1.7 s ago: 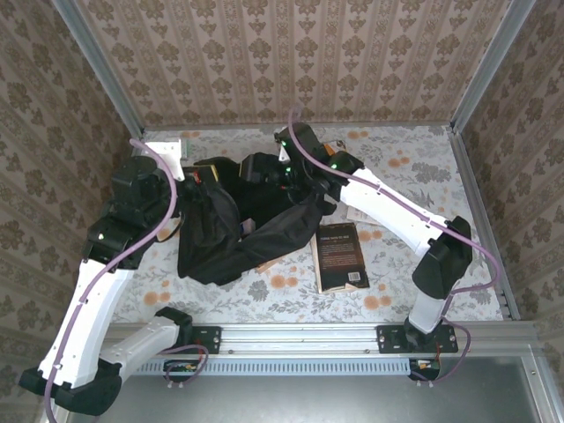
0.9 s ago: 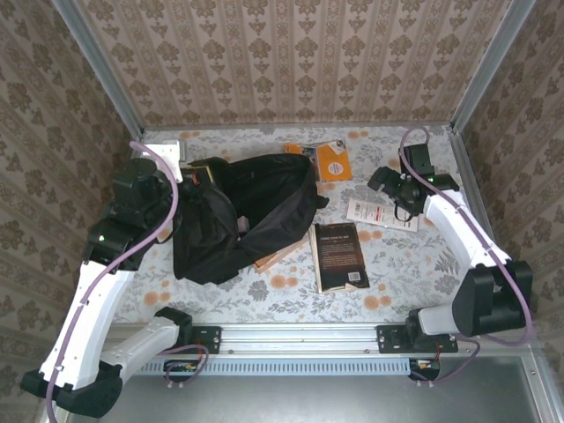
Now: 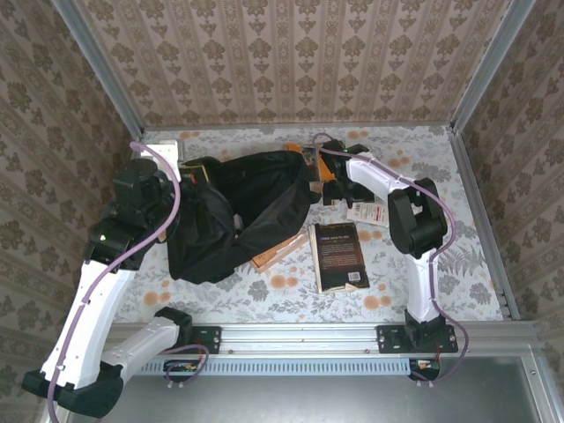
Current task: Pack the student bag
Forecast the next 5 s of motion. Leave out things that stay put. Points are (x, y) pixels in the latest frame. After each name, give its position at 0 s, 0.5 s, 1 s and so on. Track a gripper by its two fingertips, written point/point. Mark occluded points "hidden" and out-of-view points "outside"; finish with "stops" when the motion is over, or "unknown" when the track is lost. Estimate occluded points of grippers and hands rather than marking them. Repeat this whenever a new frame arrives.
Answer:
flat white and blue packet: (382, 215) (382, 215) (381, 215) (378, 214) (375, 213) (371, 211) (369, 209) (365, 199) (355, 184) (356, 165) (328, 137)
robot's right gripper: (335, 203)/(364, 201) (336, 209)/(359, 209) (346, 208)/(358, 209) (349, 208)/(357, 209) (341, 207)/(350, 208) (332, 209)/(341, 209) (334, 210)/(336, 210) (337, 189)/(337, 189) (355, 168)/(356, 168) (358, 139)/(359, 139) (342, 102)/(342, 102)

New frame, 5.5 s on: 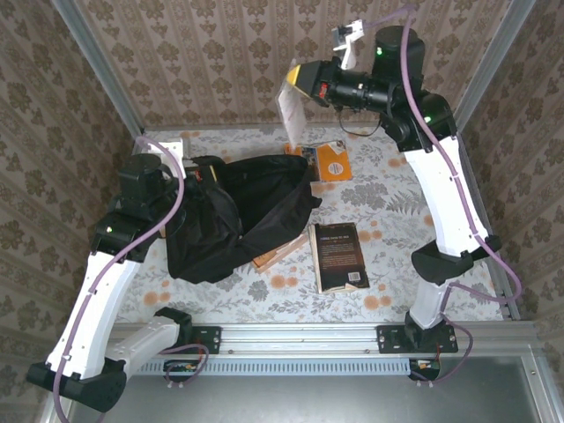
black backpack: (235, 214) (231, 209) (241, 214) (242, 217) (234, 224) (239, 223) (244, 222) (245, 223) (246, 224) (244, 226) (237, 225)
flat white and blue packet: (292, 106) (253, 155) (241, 182) (256, 190) (248, 203) hidden (260, 202) (264, 200) (270, 204) (269, 212) (265, 213)
robot's left gripper: (210, 168)/(211, 168) (209, 157)/(210, 157) (215, 158)/(216, 158) (219, 163)/(219, 163) (222, 167)/(223, 167) (221, 164)/(221, 164) (219, 164)/(220, 165) (222, 165)/(222, 165) (230, 168)/(230, 168) stops
robot's right gripper: (289, 78)/(290, 78) (252, 128)/(253, 128) (245, 160)/(245, 160) (270, 181)/(270, 181) (259, 195)/(260, 195) (236, 190)/(236, 190) (242, 182)/(263, 185) (264, 171)/(287, 167) (282, 178)/(305, 169) (276, 196)/(292, 192) (263, 196)/(281, 197)

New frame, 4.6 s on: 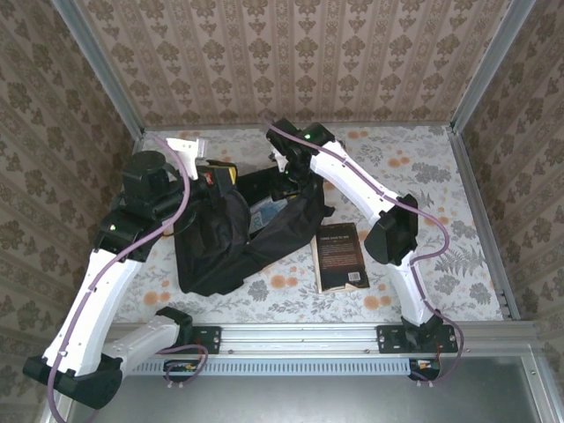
black backpack: (242, 226) (236, 225) (259, 211) (251, 203) (224, 180) (213, 171) stops
flat white and blue packet: (267, 214) (264, 212) (282, 207) (271, 209) (245, 186) hidden hidden hidden hidden hidden hidden
robot's left gripper: (233, 170)/(234, 170) (224, 168)/(224, 168) (201, 162)/(202, 162) (218, 154)/(219, 154) (189, 133)/(189, 133) (196, 148)/(208, 141) (217, 198)/(238, 195) (237, 231)/(258, 227) (248, 242)/(267, 238) (259, 252)/(275, 249) (257, 246)/(274, 244)
robot's right gripper: (277, 200)/(287, 198) (264, 187)/(285, 188) (288, 179)/(313, 180) (260, 150)/(282, 153) (284, 163)/(308, 166) (313, 221)/(339, 223) (288, 254)/(313, 255) (276, 249)/(298, 257) (279, 235)/(297, 248) (283, 229)/(300, 241) (281, 235)/(297, 245)

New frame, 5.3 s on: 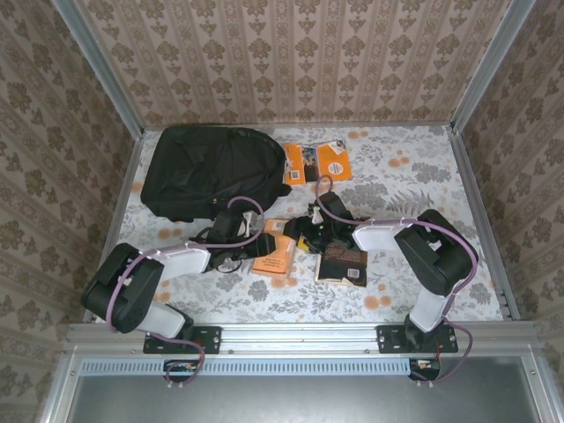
thick orange paperback: (276, 248) (278, 247) (277, 238) (272, 223) (268, 216) (265, 213) (276, 232) (294, 232) (322, 209) (344, 193) (347, 200)
robot's left gripper: (260, 247)/(275, 245) (260, 249)/(274, 247) (234, 230)/(250, 223) (253, 225)/(262, 218) (257, 217)/(258, 215) (251, 210)/(254, 212) (259, 226)/(261, 232) (264, 242)/(264, 249) (252, 214)/(263, 240) (240, 166)/(263, 176) (255, 167)/(275, 176)
robot's right gripper: (282, 235)/(294, 244) (283, 240)/(286, 242) (286, 224)/(288, 227) (281, 211)/(282, 214) (280, 207)/(285, 216) (304, 201)/(321, 202) (305, 224)/(317, 204) (301, 251)/(304, 223) (307, 229)/(309, 225) (355, 198)/(360, 198) (358, 204)/(362, 205)

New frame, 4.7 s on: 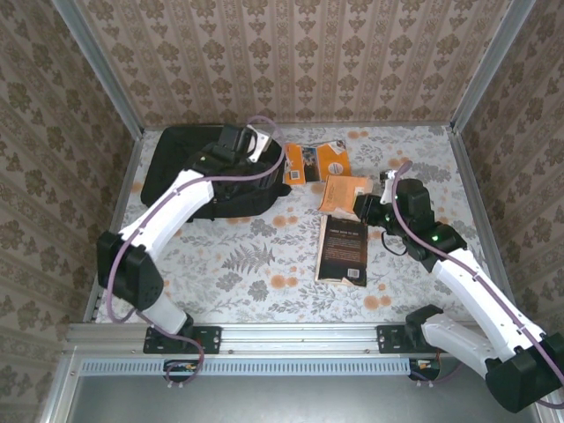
black backpack: (212, 172) (212, 172) (212, 172) (217, 173) (226, 182) (238, 199) (240, 205) (240, 207) (239, 209) stops
flat white and blue packet: hidden hidden hidden hidden (250, 187) (262, 207) (262, 218) (263, 219) (265, 223) stops
thick orange paperback: (345, 197) (348, 203) (348, 203) (347, 201) (333, 189) (301, 178) (282, 186) (278, 188) (272, 198) (257, 209) (241, 217)
robot's left gripper: (248, 163)/(270, 172) (256, 169)/(273, 176) (260, 174)/(272, 178) (263, 174)/(263, 174) (247, 155)/(247, 155) (245, 185)/(245, 185) (239, 181)/(262, 185) (246, 183)/(246, 183) (241, 167)/(242, 167) (245, 176)/(246, 176) (242, 175)/(243, 175)
robot's right gripper: (356, 200)/(360, 201) (358, 206)/(363, 207) (358, 207)/(363, 208) (359, 207)/(363, 208) (348, 191)/(352, 192) (310, 182)/(313, 185) (294, 182)/(296, 186) (295, 182)/(297, 185) (296, 196)/(299, 199) (264, 197)/(267, 200) (244, 204)/(263, 213)

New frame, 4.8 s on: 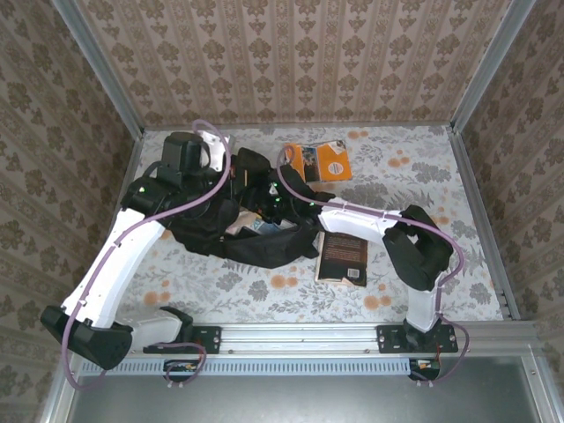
robot's left gripper: (244, 175)/(245, 176) (241, 178)/(242, 178) (233, 179)/(234, 179) (230, 169)/(247, 175) (322, 226)/(340, 240) (322, 250)/(344, 265) (320, 253)/(344, 269) (324, 255)/(347, 272) (322, 255)/(344, 274) (318, 255)/(340, 274) (317, 255)/(339, 274)
robot's right gripper: (242, 203)/(250, 209) (257, 206)/(278, 212) (294, 185)/(317, 188) (358, 217)/(382, 226) (377, 227)/(399, 241) (371, 235)/(392, 249) (360, 239)/(380, 253) (352, 242)/(370, 257) (354, 240)/(367, 256) (355, 239)/(364, 256) (352, 230)/(358, 244)

